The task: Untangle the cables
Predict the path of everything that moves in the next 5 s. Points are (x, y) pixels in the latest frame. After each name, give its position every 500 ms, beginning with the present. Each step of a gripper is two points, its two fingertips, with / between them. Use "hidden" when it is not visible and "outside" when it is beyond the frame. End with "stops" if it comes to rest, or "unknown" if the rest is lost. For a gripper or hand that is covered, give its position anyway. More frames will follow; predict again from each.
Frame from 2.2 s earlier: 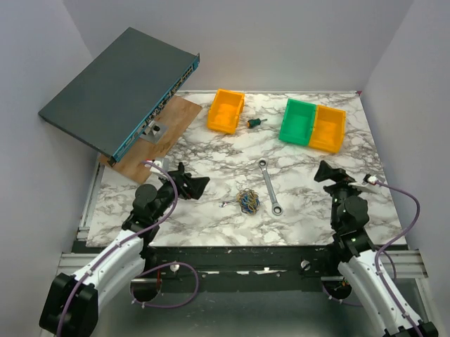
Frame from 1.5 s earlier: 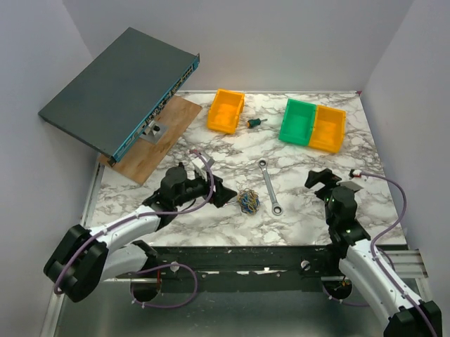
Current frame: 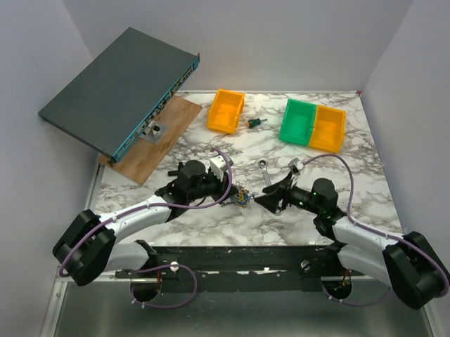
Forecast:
tangle of colored wires: (240, 197) (243, 199) (246, 197) (249, 192) (241, 186) (234, 179) (232, 186) (238, 192) (240, 183) (236, 175) (233, 180)
robot's left gripper: (238, 190)/(239, 190) (243, 193)/(243, 193) (231, 183)/(240, 194) (230, 185)/(240, 192) (244, 194)/(244, 194) (220, 178)/(220, 178) (212, 178)/(212, 178) (228, 187)/(228, 187) (224, 182)/(224, 182) (207, 176)/(207, 176) (205, 178)/(205, 178)
robot's right gripper: (255, 198)/(262, 189) (249, 197)/(250, 195) (254, 187)/(254, 187) (256, 188)/(256, 188) (255, 191)/(255, 191) (303, 169)/(303, 169) (286, 175)/(305, 176) (248, 203)/(255, 192) (260, 184)/(260, 184) (304, 175)/(304, 175) (291, 174)/(306, 178)

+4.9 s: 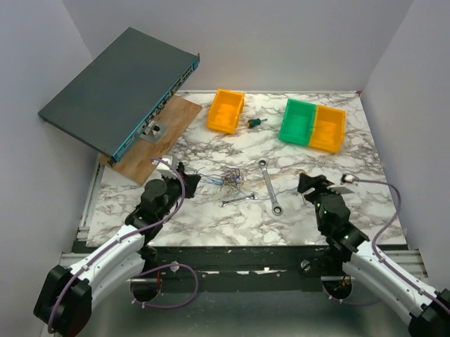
tangle of colored wires: (233, 179) (235, 189) (238, 203) (232, 206) (232, 206) (232, 207) (231, 206) (230, 200) (242, 190) (271, 178) (273, 178)
robot's left gripper: (200, 176)/(200, 176) (225, 188)/(225, 188) (228, 187)/(233, 197) (228, 179)/(239, 187) (233, 190)/(240, 194) (235, 194)/(235, 194) (235, 190)/(235, 190) (234, 187)/(234, 187) (218, 180)/(218, 181) (179, 174)/(180, 174) (184, 176)/(192, 176)
robot's right gripper: (301, 173)/(314, 180) (259, 191)/(271, 182) (246, 196)/(256, 187) (244, 195)/(253, 188) (243, 196)/(249, 192) (241, 197)/(249, 190) (238, 202)/(245, 194) (233, 204)/(239, 199) (253, 183)/(253, 183) (307, 172)/(307, 172) (289, 177)/(290, 177)

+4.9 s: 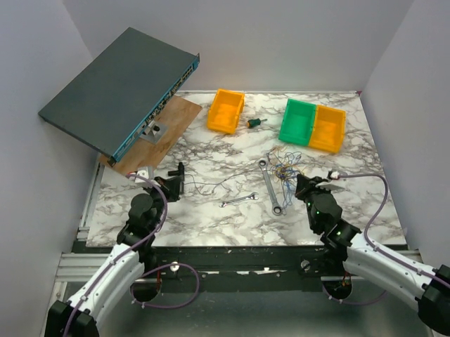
tangle of colored wires: (281, 173) (252, 191) (246, 196) (245, 203) (247, 206) (247, 206) (238, 202) (236, 197) (236, 196) (236, 193) (237, 186)
robot's left gripper: (180, 176)/(180, 176) (210, 179)/(222, 186) (234, 183)/(240, 189) (235, 187)/(235, 187) (240, 187)/(249, 199) (253, 195)/(259, 203) (245, 197)/(245, 197) (236, 185)/(236, 185) (238, 184)/(239, 184) (235, 180)/(235, 180) (203, 171)/(204, 171)
robot's right gripper: (300, 174)/(300, 174) (261, 188)/(262, 188) (253, 195)/(253, 195) (249, 193)/(260, 185) (259, 184)/(272, 177) (280, 176)/(295, 173) (274, 181)/(289, 176) (243, 204)/(251, 194) (239, 207)/(244, 197) (247, 192)/(247, 192) (311, 174)/(312, 175)

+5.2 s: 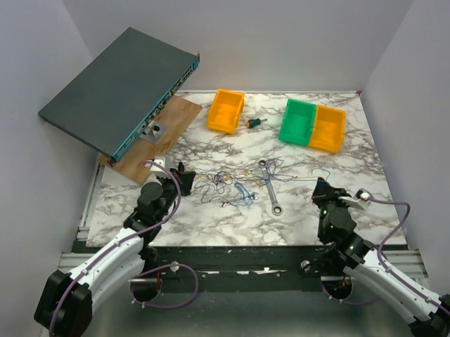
tangle of colored wires: (238, 182) (237, 185) (236, 187) (243, 186) (242, 185) (235, 186) (233, 187) (235, 187) (244, 180) (258, 178) (246, 178)
robot's left gripper: (193, 171)/(193, 171) (209, 175)/(209, 175) (219, 178)/(219, 178) (205, 172)/(205, 172) (181, 172)/(181, 172) (198, 175)/(198, 175) (199, 172)/(199, 172) (198, 174)/(198, 174) (188, 172)/(195, 172) (184, 172)/(202, 174) (219, 176)/(232, 194)
robot's right gripper: (322, 178)/(322, 178) (254, 191)/(271, 183) (238, 196)/(246, 189) (275, 170)/(275, 170) (328, 181)/(330, 183) (260, 185)/(278, 180) (219, 195)/(229, 183) (216, 177)/(216, 177) (248, 155)/(248, 155) (279, 146)/(279, 146) (243, 146)/(244, 146)

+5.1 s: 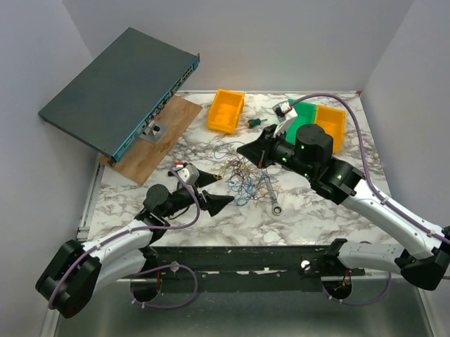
tangle of colored wires: (245, 178) (230, 190) (231, 186) (231, 187) (224, 188) (219, 189) (219, 189) (223, 186) (245, 175) (245, 178) (242, 183)
robot's left gripper: (221, 176)/(233, 195) (223, 176)/(230, 187) (207, 172)/(208, 172) (183, 171)/(183, 171) (193, 171)/(194, 171) (200, 171)/(200, 171) (199, 171)/(200, 171) (196, 171)/(196, 171) (174, 171)/(174, 171) (144, 155)/(145, 155) (165, 133)/(166, 133)
robot's right gripper: (239, 148)/(239, 148) (219, 167)/(219, 167) (284, 136)/(285, 136) (337, 139)/(338, 139) (273, 157)/(299, 155) (228, 183)/(246, 172) (216, 184)/(233, 176) (231, 174)/(231, 174) (320, 151)/(321, 151) (350, 154)/(350, 154) (324, 138)/(340, 151)

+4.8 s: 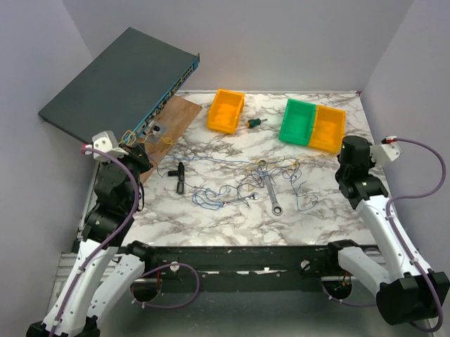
tangle of colored wires: (244, 180) (235, 185) (228, 186) (227, 186) (227, 186) (228, 186) (234, 185) (241, 183) (241, 183) (243, 184) (250, 186)
robot's left gripper: (141, 142)/(142, 142) (195, 143)/(196, 143) (208, 144)/(208, 144) (206, 142)/(206, 142) (206, 142)/(206, 143) (205, 143)/(206, 143) (198, 152)/(211, 155) (195, 157)/(211, 164) (215, 143)/(229, 159) (226, 144)/(226, 144) (173, 125)/(173, 125)
robot's right gripper: (353, 152)/(353, 152) (282, 151)/(298, 151) (230, 187)/(236, 173) (220, 176)/(229, 159) (208, 177)/(213, 163) (205, 170)/(205, 170) (228, 154)/(228, 154) (240, 145)/(240, 145) (238, 145)/(238, 145) (245, 142)/(245, 142) (313, 154)/(314, 154)

